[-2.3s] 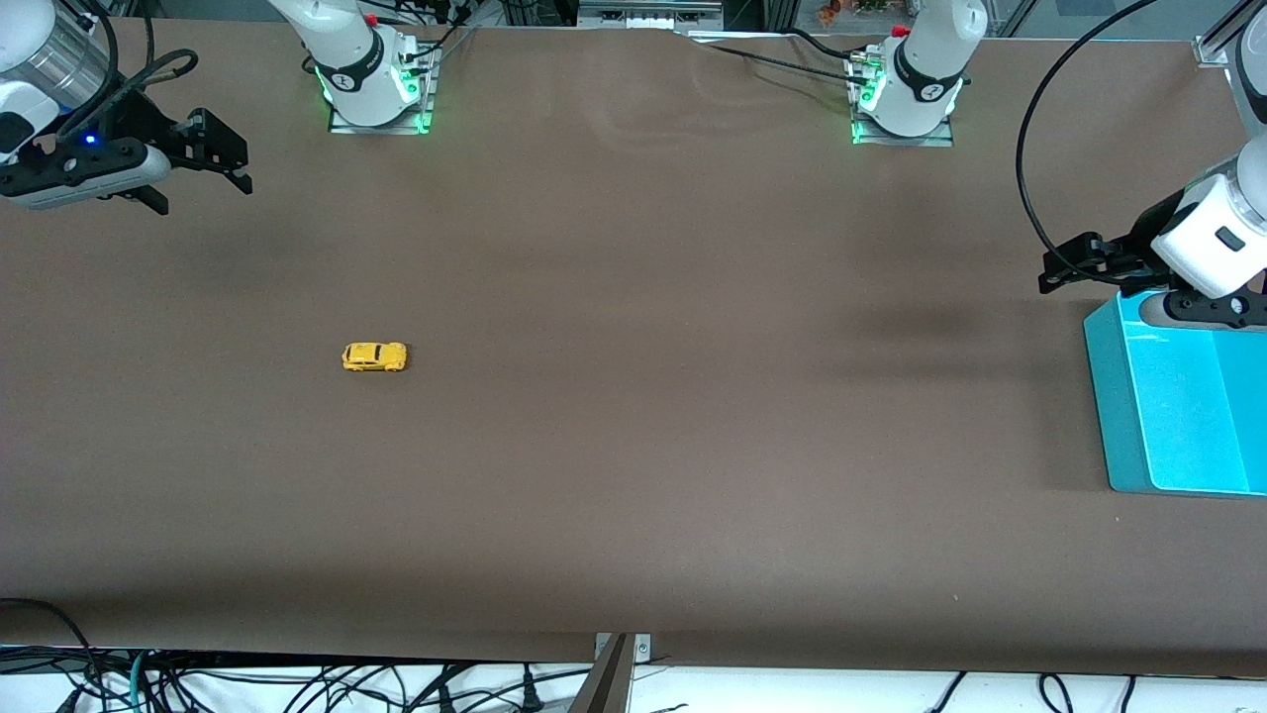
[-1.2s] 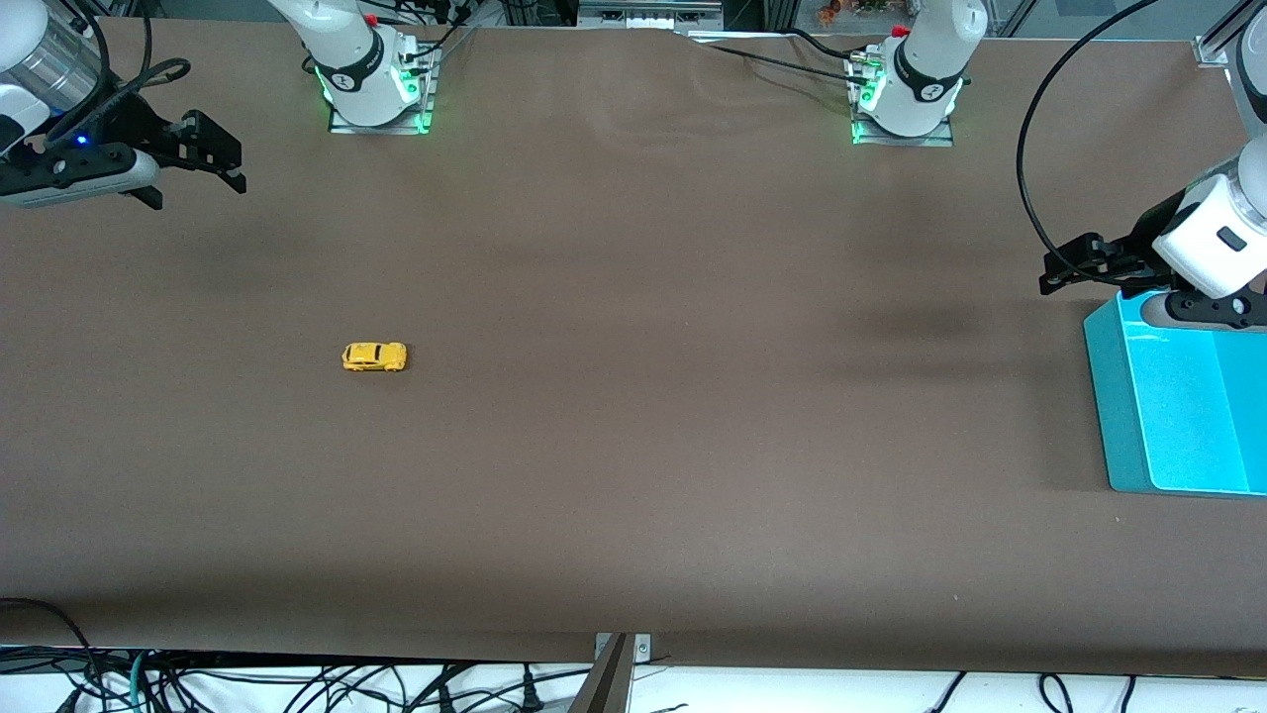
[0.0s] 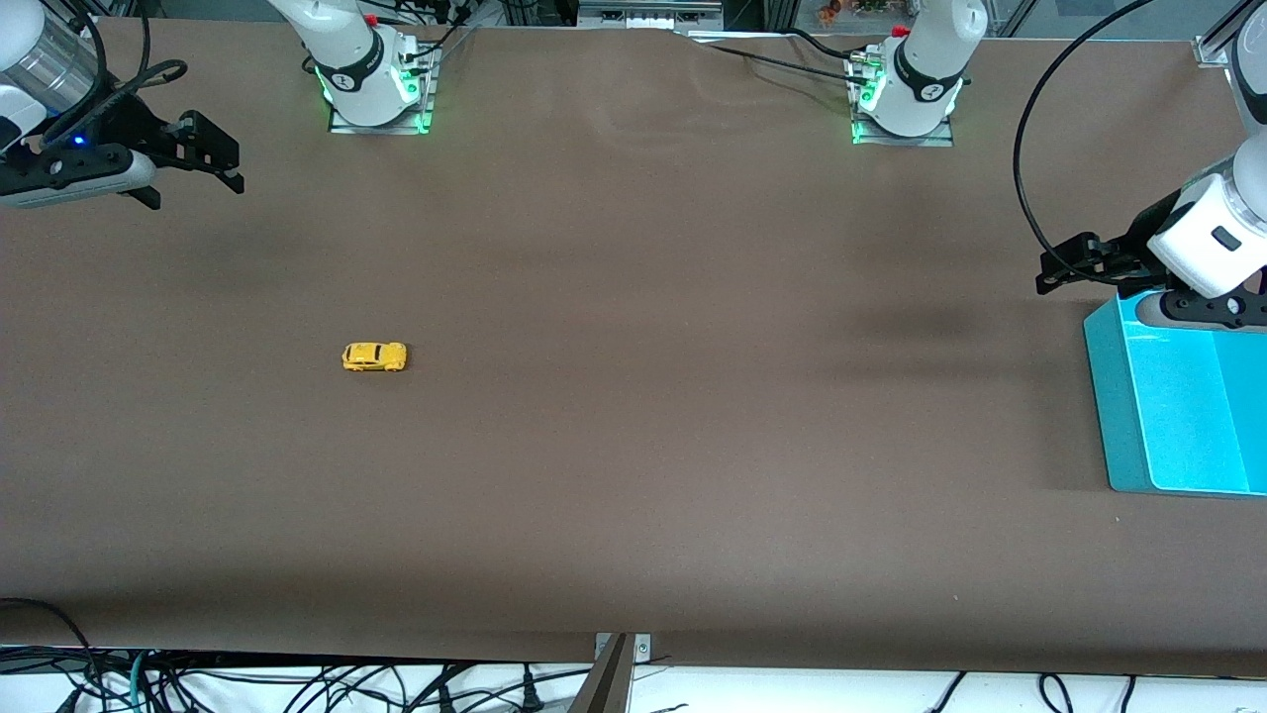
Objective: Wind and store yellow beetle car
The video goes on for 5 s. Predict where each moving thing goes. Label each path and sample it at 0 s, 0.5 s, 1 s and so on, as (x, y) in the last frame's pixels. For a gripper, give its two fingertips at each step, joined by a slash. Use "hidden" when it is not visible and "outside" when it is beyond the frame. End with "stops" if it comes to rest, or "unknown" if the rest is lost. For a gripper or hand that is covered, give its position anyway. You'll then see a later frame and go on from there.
robot's left gripper: (1042, 284)/(1116, 289) (1042, 284)/(1116, 289) (1041, 280)/(1115, 294) (1037, 273)/(1103, 314) (1029, 283)/(1078, 337) (1022, 285)/(1065, 342) (1018, 296)/(1058, 352) (1004, 301)/(1035, 358) (984, 316)/(1008, 373) (985, 322)/(1002, 380) (993, 332)/(1001, 391)
robot's right gripper: (161, 203)/(238, 188) (163, 202)/(239, 186) (169, 203)/(244, 188) (220, 240)/(283, 210) (293, 323)/(329, 273) (347, 368)/(361, 316) (370, 381)/(377, 333) (367, 379)/(373, 337) (370, 372)/(374, 346) stops

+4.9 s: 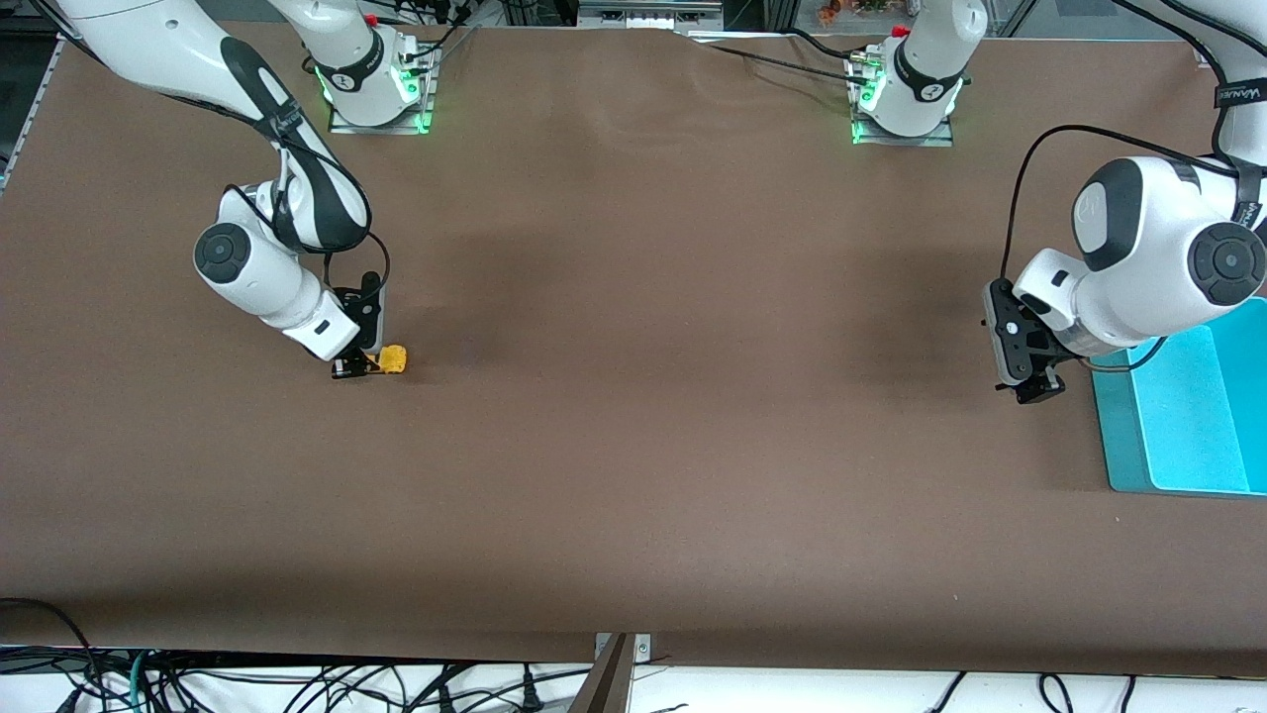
yellow beetle toy car: (374, 358) (378, 358) (356, 362) (316, 365) (277, 367) (263, 368) (302, 364) (481, 348) (724, 326) (920, 307) (1041, 293)
robot's left gripper: (988, 326)/(1001, 385) (996, 336)/(999, 394) (996, 335)/(1000, 393) (996, 335)/(1000, 393) (995, 335)/(997, 393) (993, 336)/(996, 394) (994, 337)/(996, 395) (994, 338)/(996, 396) (1007, 354)/(1015, 411) (1050, 339)/(1064, 394) (1039, 299)/(1051, 349)
robot's right gripper: (373, 368)/(374, 347) (377, 367)/(377, 348) (356, 370)/(357, 351) (308, 373)/(309, 354) (268, 374)/(269, 355) (256, 377)/(257, 354) (271, 391)/(270, 345) (267, 394)/(266, 347) (240, 385)/(245, 333) (187, 352)/(213, 294) (156, 319)/(211, 267)

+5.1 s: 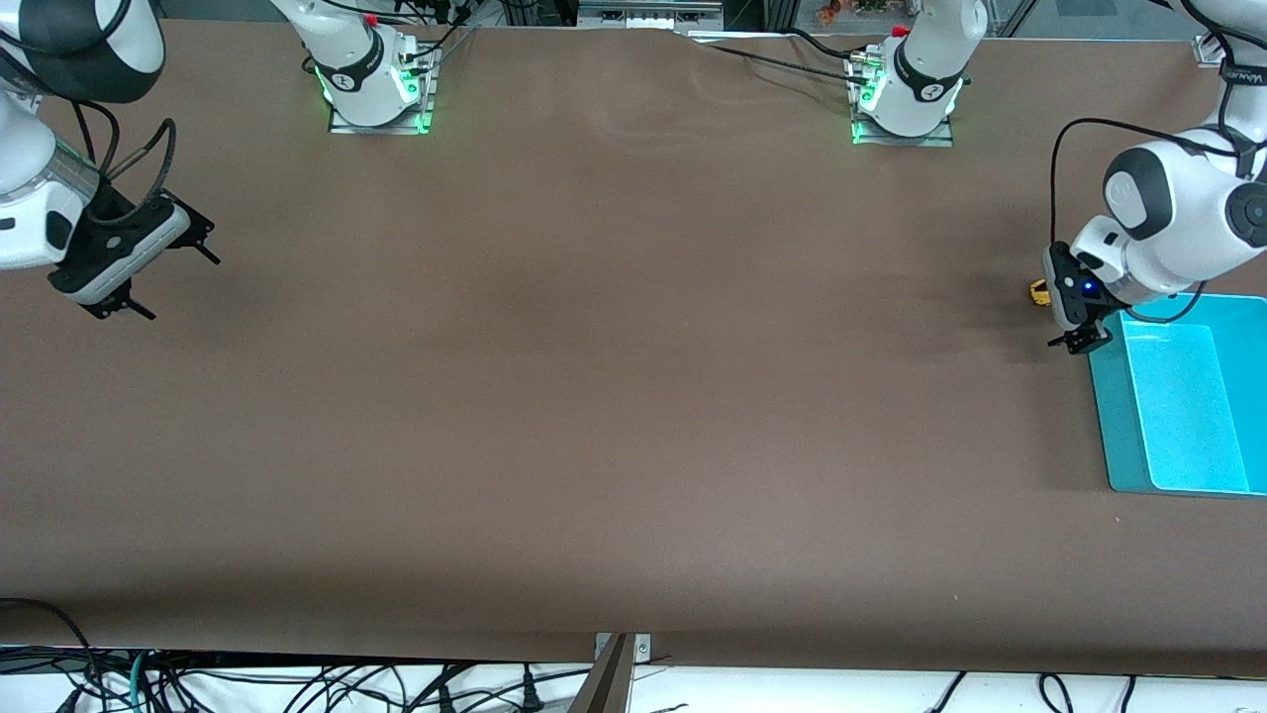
yellow beetle toy car: (1061, 291) (1086, 287) stops
robot's left gripper: (1040, 292)/(1052, 342) (1053, 251)/(1067, 298) (1055, 236)/(1066, 282) (1072, 236)/(1086, 281) (1076, 242)/(1091, 286) (1078, 244)/(1092, 288) (1079, 247)/(1094, 290) (1081, 249)/(1096, 292) (1100, 255)/(1116, 299) stops
robot's right gripper: (153, 310)/(212, 261) (140, 275)/(213, 245) (146, 265)/(220, 245) (155, 263)/(229, 245) (159, 261)/(233, 245) stops

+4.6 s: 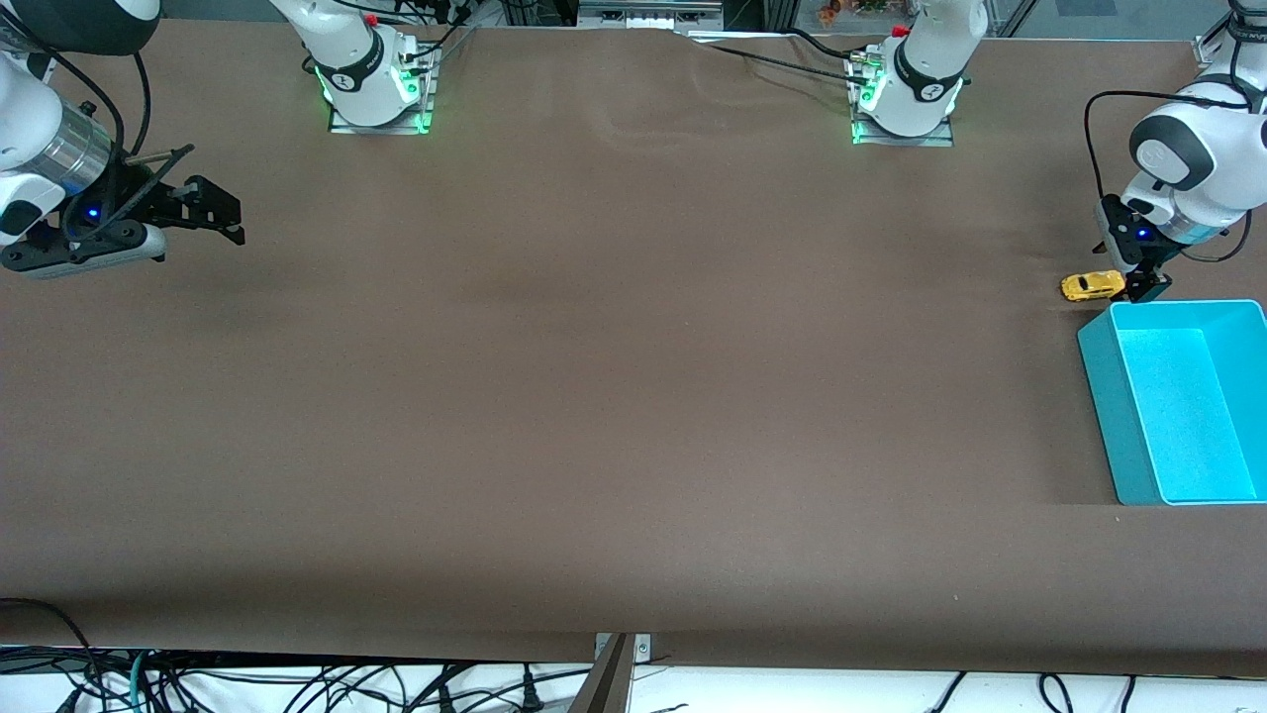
robot's left gripper: (1098, 255)/(1115, 298) (1100, 256)/(1117, 299) (1101, 256)/(1118, 300) (1107, 264)/(1122, 300) (1109, 274)/(1115, 288) (1100, 263)/(1111, 292) (1098, 256)/(1111, 302) (1092, 255)/(1105, 301) (1087, 257)/(1100, 302) (1084, 271)/(1091, 296) (1084, 269)/(1090, 291)

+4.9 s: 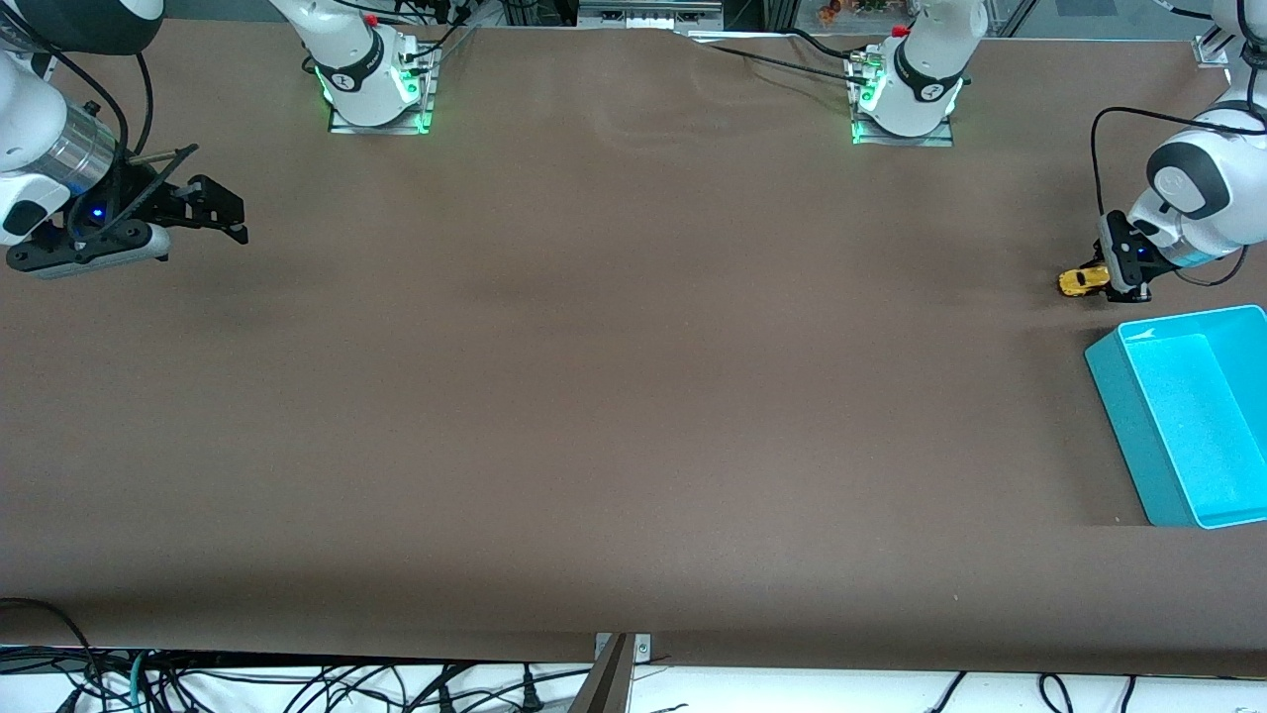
yellow beetle toy car: (1089, 279) (1085, 262) (1128, 252) (1211, 290) (1206, 344) (1186, 367) (1170, 378) stops
robot's left gripper: (1085, 271)/(1091, 293) (1079, 255)/(1085, 278) (1118, 242)/(1124, 267) (1206, 279)/(1215, 306) (1203, 331)/(1212, 357) (1170, 362)/(1180, 386) (1165, 366)/(1181, 399) (1190, 326)/(1217, 378) (1136, 304)/(1170, 352) (1061, 301)/(1116, 329) (1009, 310)/(1075, 321)
robot's right gripper: (169, 254)/(242, 238) (170, 254)/(243, 238) (170, 254)/(243, 238) (170, 254)/(243, 238) (170, 254)/(243, 238) (170, 254)/(243, 238) (170, 254)/(243, 238) (169, 253)/(242, 237) (164, 253)/(237, 238) (128, 210)/(208, 197) (126, 208)/(207, 195)

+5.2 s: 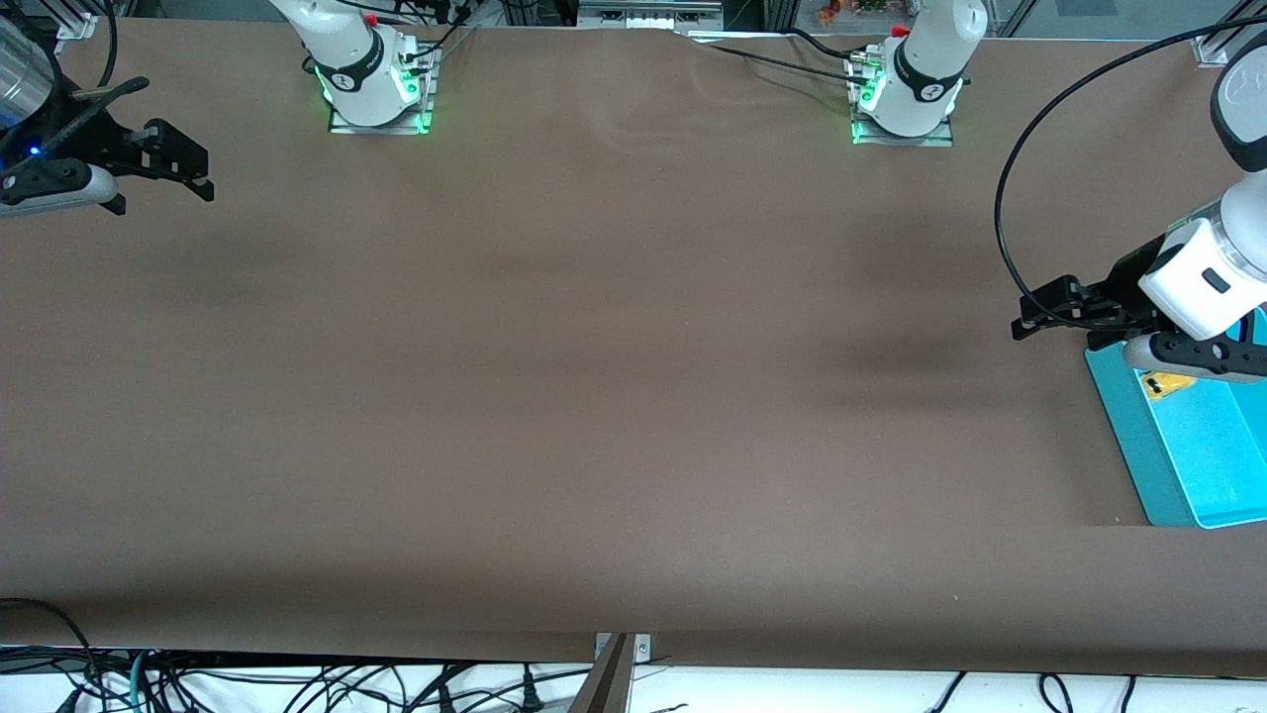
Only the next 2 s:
robot's left gripper: (1017, 329)/(1086, 339) (1026, 283)/(1097, 291) stops

